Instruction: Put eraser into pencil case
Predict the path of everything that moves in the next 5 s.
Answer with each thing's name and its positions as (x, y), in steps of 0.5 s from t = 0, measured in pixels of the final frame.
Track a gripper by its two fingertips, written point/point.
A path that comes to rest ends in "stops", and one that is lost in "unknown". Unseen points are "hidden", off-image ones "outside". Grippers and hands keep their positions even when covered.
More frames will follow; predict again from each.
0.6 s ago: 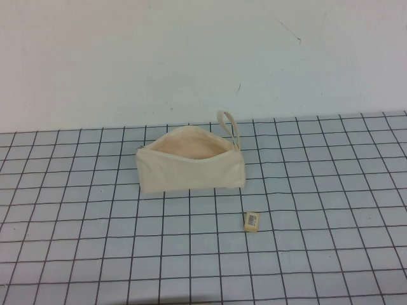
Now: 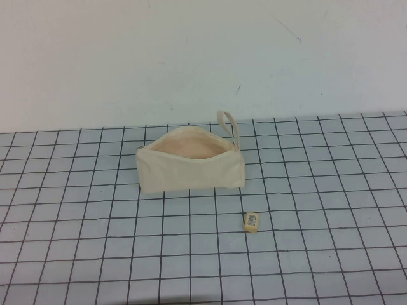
robot's right gripper: outside outside outside outside outside (400, 198)/(400, 198) (287, 207)/(296, 201) (246, 216)/(269, 204) (247, 231)/(262, 221) (253, 229)/(261, 223) (234, 225)/(242, 218)

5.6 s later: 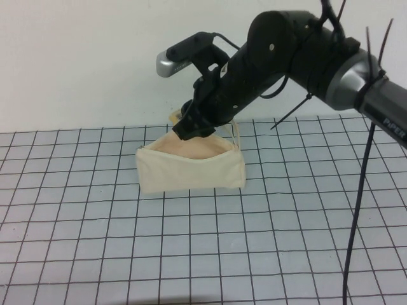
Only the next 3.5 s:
robot's right gripper: (182, 133)/(191, 127) (216, 111)/(220, 108) (319, 11)/(320, 11) outside (390, 242)/(390, 242) outside outside outside

